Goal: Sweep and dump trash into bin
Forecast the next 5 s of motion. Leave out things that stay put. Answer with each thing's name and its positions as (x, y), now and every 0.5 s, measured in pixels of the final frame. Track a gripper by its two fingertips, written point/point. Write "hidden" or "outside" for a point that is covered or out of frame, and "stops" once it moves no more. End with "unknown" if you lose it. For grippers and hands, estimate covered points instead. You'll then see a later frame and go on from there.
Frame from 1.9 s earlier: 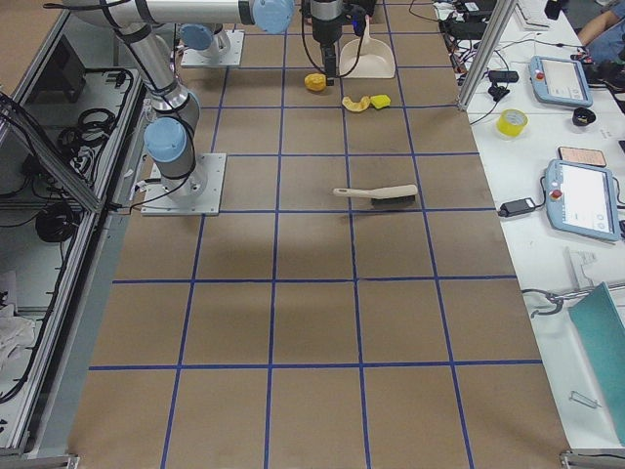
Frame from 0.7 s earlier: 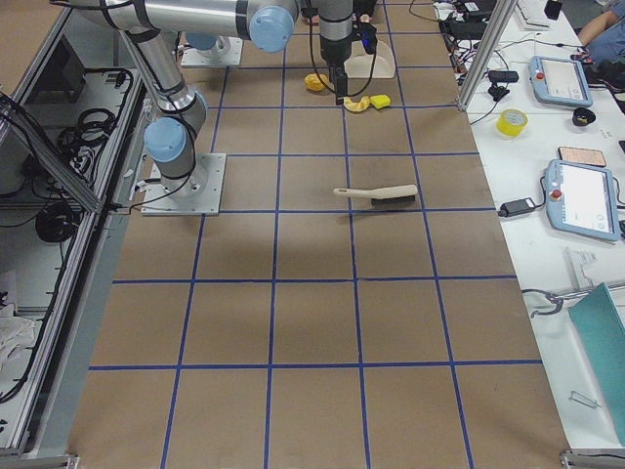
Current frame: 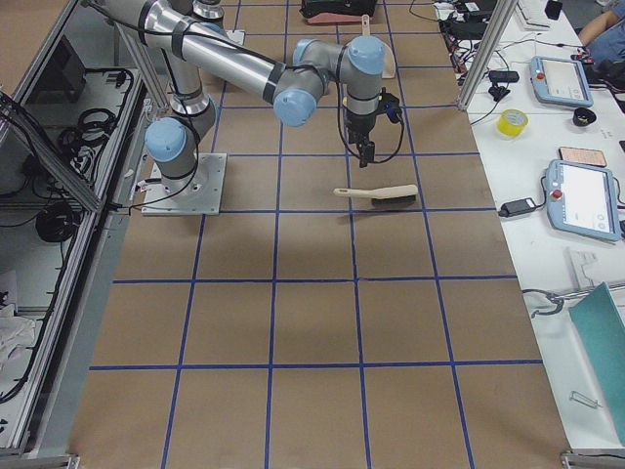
cream hand brush with black bristles: (379, 194) (379, 194) (379, 194) (379, 194) (379, 193) (381, 188) (382, 184) (382, 171) (377, 142) (370, 123) (360, 111)
robot's left gripper: (364, 5)/(349, 12) (368, 27)/(350, 30) (373, 31)/(355, 33) (373, 35)/(354, 36) (371, 40)/(353, 41) (370, 42)/(352, 43) (369, 45)/(355, 45) (362, 47)/(360, 47) stops
robot's right gripper: (352, 141)/(362, 163) (355, 172)/(363, 194) (350, 180)/(355, 203) (344, 183)/(348, 204) (345, 186)/(349, 202) (344, 193)/(346, 200) (345, 192)/(346, 198) (351, 171)/(352, 177) (346, 136)/(347, 141) (336, 112)/(335, 117) (327, 101)/(327, 106)

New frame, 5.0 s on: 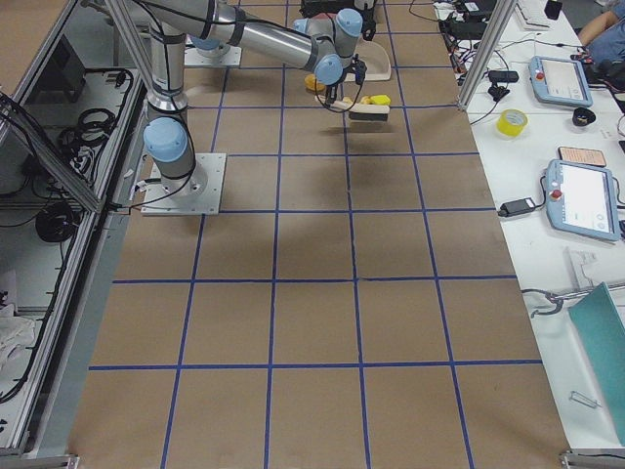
cream hand brush with black bristles: (359, 110) (359, 98) (358, 86) (356, 70) (353, 60) (351, 67) (349, 73) (333, 78) (315, 83) (310, 80) (312, 72)
beige dustpan: (363, 60) (363, 60) (363, 60) (362, 60) (357, 59) (345, 56) (333, 54) (328, 54) (323, 55) stops
round orange bun: (315, 82) (315, 82) (315, 82) (315, 82) (315, 82) (315, 82) (315, 82) (316, 82) (316, 81) (318, 77) (324, 70)
curved yellow croissant: (355, 103) hidden hidden hidden hidden hidden (320, 58) (315, 58) (310, 58) stops
yellow sponge piece: (380, 101) (382, 94) (384, 87) (381, 75) (372, 63) (360, 60) (348, 58) (342, 58) (338, 58) stops
robot's left gripper: (359, 49)/(357, 49) (359, 49)/(357, 49) (358, 50)/(356, 50) (358, 50)/(356, 50) (358, 49)/(356, 49) (354, 46)/(352, 46) (335, 44)/(333, 44) (323, 44)/(321, 44) stops
robot's right gripper: (327, 101)/(326, 106) (327, 96)/(327, 101) (327, 79)/(327, 84) (327, 59)/(326, 64) (323, 46)/(321, 51) (326, 50)/(324, 55) (320, 58)/(318, 62) (294, 70)/(292, 74) (281, 70)/(279, 73) (278, 68)/(276, 72) (284, 53)/(281, 57)

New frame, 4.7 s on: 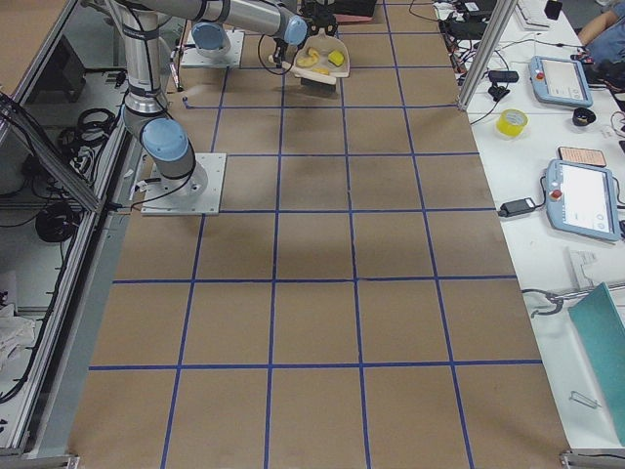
cream hand brush with black bristles: (311, 76) (313, 69) (315, 62) (327, 66) (341, 75) (357, 106) (372, 137) (380, 162) (384, 183) (383, 187) (383, 189)
beige dustpan: (321, 55) (323, 53) (326, 52) (336, 41) (347, 28) hidden hidden hidden hidden hidden hidden
round orange bun: (319, 74) (328, 66) (336, 58) (346, 44) (356, 31) hidden hidden hidden hidden hidden hidden
curved yellow croissant: (308, 59) (310, 56) (313, 53) (322, 46) (331, 37) hidden hidden hidden hidden hidden hidden
yellow sponge piece: (336, 59) (339, 56) (341, 53) (351, 41) (361, 28) hidden hidden hidden hidden hidden hidden
robot's left gripper: (321, 44)/(319, 44) (322, 43)/(320, 43) (325, 42)/(323, 42) (328, 38)/(326, 38) (340, 21)/(338, 22) outside outside outside outside outside outside
robot's right gripper: (281, 64)/(279, 68) (286, 44)/(284, 49) (287, 43)/(285, 47) (289, 49)/(287, 52) (308, 60)/(306, 64) (331, 89)/(330, 93) (342, 128)/(342, 134) (345, 164)/(345, 170) (349, 180)/(350, 186) (350, 183)/(350, 190) (349, 185)/(349, 191)

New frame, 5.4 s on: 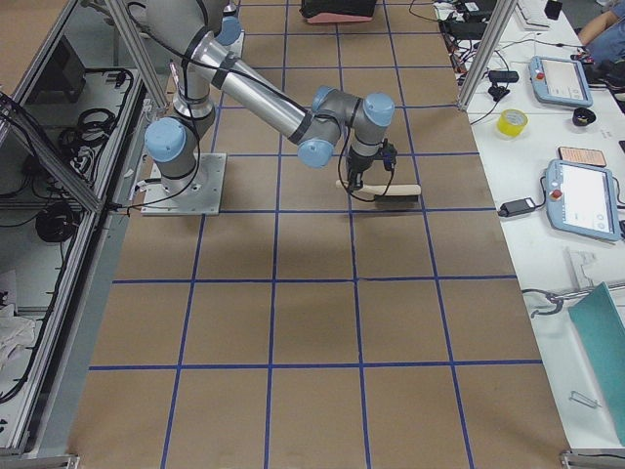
beige dustpan: hidden hidden (370, 26) (371, 38) (372, 48) (372, 52) stops
robot's left gripper: outside outside (367, 16)/(365, 16) (371, 31)/(369, 31) (373, 41)/(371, 41) (374, 44)/(371, 44) (377, 43)/(367, 43) (375, 35)/(366, 36) (370, 15)/(361, 18) outside outside
robot's right gripper: (349, 185)/(349, 191) (349, 185)/(349, 191) (348, 182)/(349, 193) (351, 176)/(351, 192) (351, 151)/(352, 173) (348, 110)/(347, 132) (341, 80)/(341, 101) (335, 67)/(336, 86) stops

